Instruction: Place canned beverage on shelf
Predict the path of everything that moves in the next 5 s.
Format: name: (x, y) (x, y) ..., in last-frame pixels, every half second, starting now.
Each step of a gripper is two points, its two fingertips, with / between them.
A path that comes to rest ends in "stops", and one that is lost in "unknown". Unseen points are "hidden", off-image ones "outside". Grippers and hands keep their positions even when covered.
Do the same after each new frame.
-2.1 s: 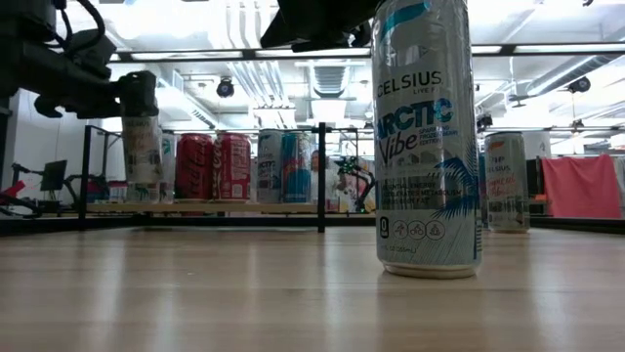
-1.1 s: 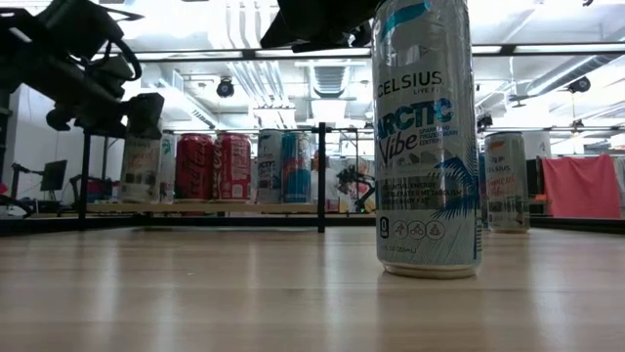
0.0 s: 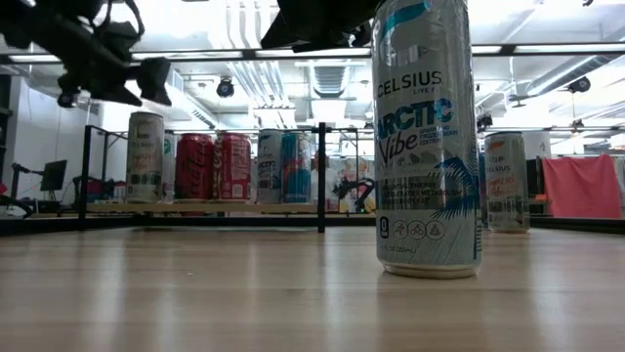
white Celsius Tropical Vibe can: (145, 157) (145, 157) (145, 157) (145, 157) (145, 158) (147, 158) (149, 158) (150, 158) (155, 159) (163, 160) (166, 161)
robot's left gripper: (141, 100)/(169, 101) (147, 86)/(162, 78) (120, 111)/(120, 111) (123, 113)/(123, 113) (135, 118)/(135, 118) (154, 112)/(154, 112) (161, 68)/(161, 68) (151, 99)/(151, 99) (150, 117)/(150, 117) (162, 118)/(162, 118) (168, 118)/(168, 118)

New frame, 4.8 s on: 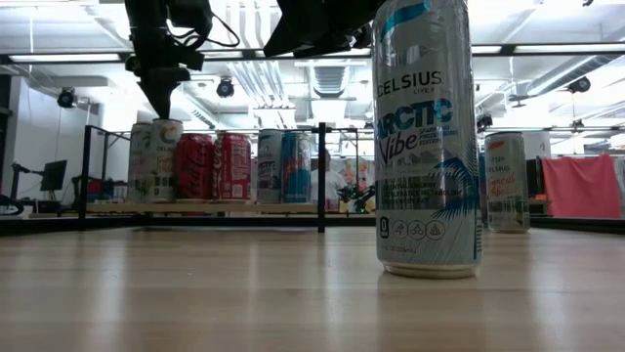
white Celsius Tropical Vibe can: (165, 160) (168, 161) (168, 161) (169, 161) (173, 162) (173, 162) (173, 162) (174, 163) (177, 164) stops
robot's left gripper: (163, 118)/(163, 118) (166, 117)/(166, 117) (167, 115)/(167, 115) (167, 119)/(167, 119) (173, 121)/(173, 121) (175, 120)/(175, 120) (163, 109)/(163, 109) (163, 128)/(163, 128) (164, 132)/(164, 132) stops
robot's right gripper: (268, 54)/(294, 56) (268, 54)/(294, 56) (268, 55)/(294, 57) (269, 58)/(295, 59) (269, 58)/(295, 59) (270, 58)/(295, 59) (270, 60)/(296, 60) (272, 64)/(297, 64) stops

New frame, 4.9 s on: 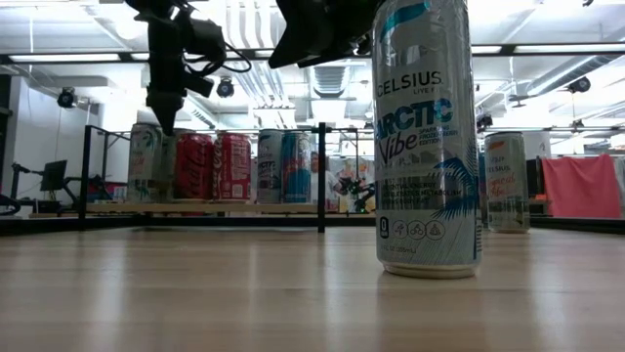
robot's left gripper: (167, 132)/(167, 132) (171, 133)/(171, 133) (164, 130)/(164, 130) (185, 119)/(185, 119) (182, 128)/(182, 128) (184, 120)/(184, 120) (181, 141)/(181, 141) (177, 137)/(177, 137) (197, 90)/(197, 90) (204, 8)/(204, 8) (211, 11)/(211, 11)
robot's right gripper: (273, 66)/(298, 65) (273, 66)/(298, 65) (274, 67)/(298, 66) (274, 69)/(299, 68) (275, 71)/(299, 69) (275, 71)/(299, 69) (276, 73)/(300, 71) (276, 74)/(300, 73) (271, 68)/(295, 70) (268, 45)/(293, 53) (325, 75)/(345, 76)

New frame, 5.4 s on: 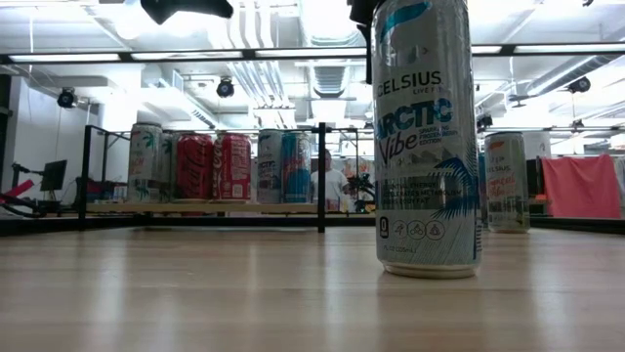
white Celsius Tropical Vibe can: (507, 183) (507, 183) (507, 183) (507, 183) (507, 183) (507, 183) (503, 183) (491, 170) (415, 108) (331, 71) (291, 69)
robot's left gripper: (233, 7)/(233, 7) (251, 26)/(251, 26) (246, 13)/(246, 13) (245, 10)/(245, 10) (245, 10)/(245, 10) (245, 10)/(245, 10) (245, 9)/(245, 9) (248, 2)/(248, 2) (255, 11)/(257, 6) (272, 46)/(291, 42) (273, 75)/(297, 79)
robot's right gripper: (370, 85)/(385, 80) (418, 92)/(429, 83) (453, 82)/(468, 82) (491, 100)/(515, 98) (483, 115)/(507, 108) (486, 134)/(509, 125) (482, 162)/(505, 152) (479, 162)/(498, 157) (404, 83)/(421, 94) (328, 38)/(343, 55) (283, 43)/(300, 56)

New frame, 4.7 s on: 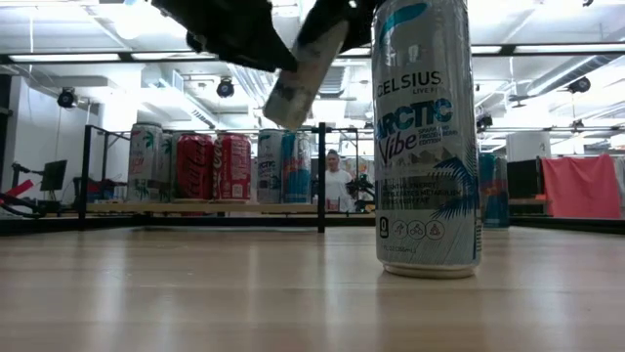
white Celsius Tropical Vibe can: (307, 70) (281, 68) (280, 68) (276, 62) (221, 63) (178, 76) (146, 98) (132, 122) (134, 136) (135, 145) (137, 148)
robot's left gripper: (276, 63)/(297, 62) (272, 74)/(296, 78) (275, 74)/(293, 77) (271, 71)/(289, 75) (221, 75)/(239, 73) (175, 86)/(191, 80) (145, 108)/(163, 104) (123, 130)/(144, 126) (131, 147)/(152, 142) (132, 153)/(154, 150) (131, 153)/(155, 149)
robot's right gripper: (303, 42)/(318, 56) (279, 38)/(296, 52) (276, 34)/(294, 50) (273, 22)/(298, 45) outside/(313, 16) outside/(313, 17) outside/(312, 18) outside/(309, 18) stops

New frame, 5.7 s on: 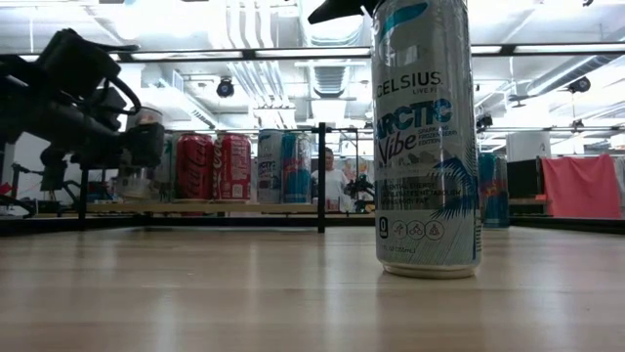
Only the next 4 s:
white Celsius Tropical Vibe can: (140, 152) (139, 156) (139, 157) (138, 158) (138, 158) (142, 158) (149, 157) stops
robot's left gripper: (133, 160)/(157, 158) (129, 164)/(158, 163) (130, 164)/(158, 162) (129, 163)/(158, 161) (129, 163)/(159, 162) (135, 155)/(167, 155) (147, 136)/(177, 137) (150, 120)/(181, 123) (154, 84)/(180, 88)

